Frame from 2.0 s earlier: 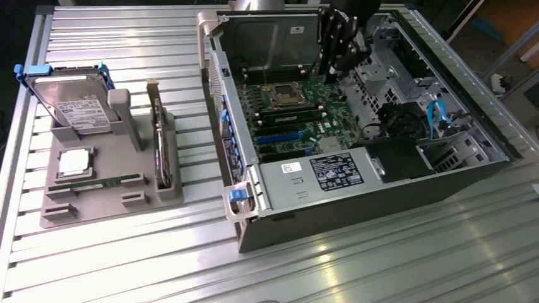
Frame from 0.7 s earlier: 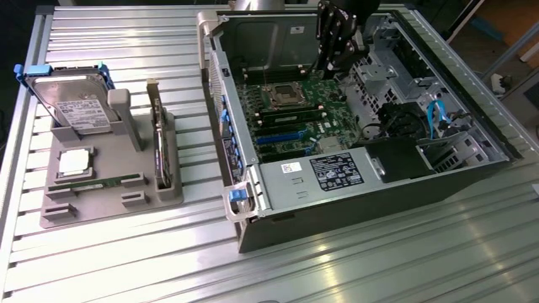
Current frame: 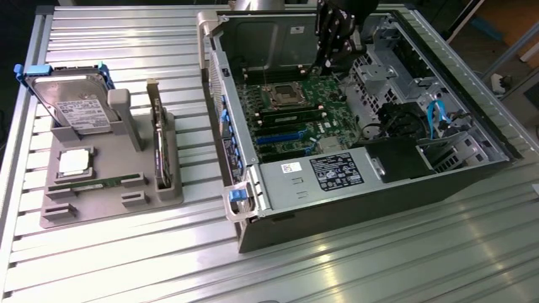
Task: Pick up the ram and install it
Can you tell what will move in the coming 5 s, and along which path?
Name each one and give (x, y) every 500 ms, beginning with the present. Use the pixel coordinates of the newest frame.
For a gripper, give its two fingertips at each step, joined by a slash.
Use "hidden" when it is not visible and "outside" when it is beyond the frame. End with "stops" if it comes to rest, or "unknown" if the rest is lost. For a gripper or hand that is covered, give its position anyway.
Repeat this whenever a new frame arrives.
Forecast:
gripper: (319, 62)/(324, 71) (319, 62)/(324, 71) (321, 59)/(325, 68) (322, 56)/(326, 65) (322, 56)/(326, 65) (322, 56)/(326, 65) (323, 58)/(325, 63) (324, 60)/(324, 61) (324, 60)/(324, 61) (326, 60)/(326, 60) (331, 60)/(331, 60)

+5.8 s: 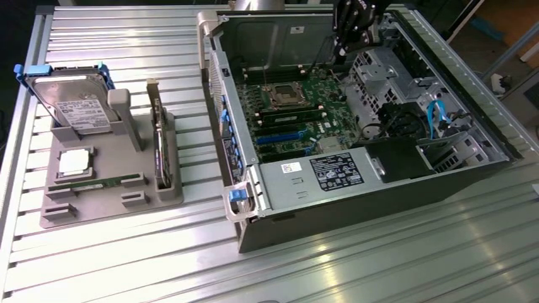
gripper: (336, 59)/(336, 59) (336, 60)/(336, 60) (335, 63)/(335, 63) (333, 67)/(333, 67) (332, 70)/(332, 71) (330, 75)/(330, 76) (328, 79)/(328, 80) (326, 84)/(326, 84) (324, 88)/(324, 88) (323, 92)/(323, 92) (321, 95)/(321, 96)

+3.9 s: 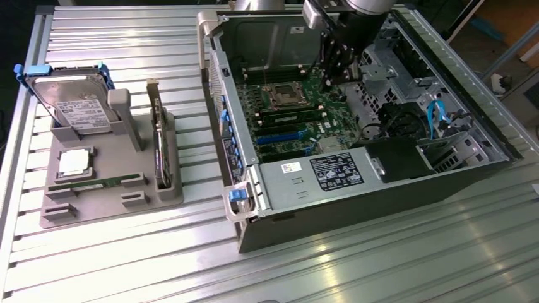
gripper: (324, 87)/(325, 88) (323, 91)/(323, 91) (321, 95)/(321, 95) (319, 100)/(319, 100) (318, 102)/(318, 102) (319, 102)/(319, 102) (322, 101)/(322, 102) stops

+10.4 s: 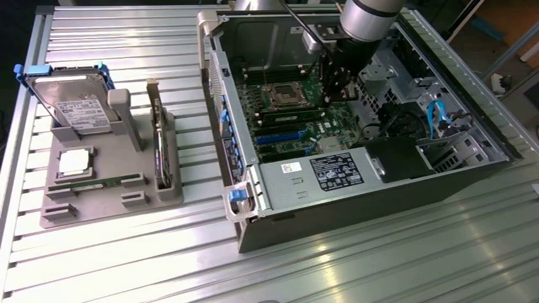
gripper: (323, 103)/(323, 103) (320, 104)/(320, 104) (314, 104)/(314, 105) (308, 105)/(308, 105) (302, 106)/(302, 106) (296, 107)/(296, 107) (291, 107)/(291, 107) stops

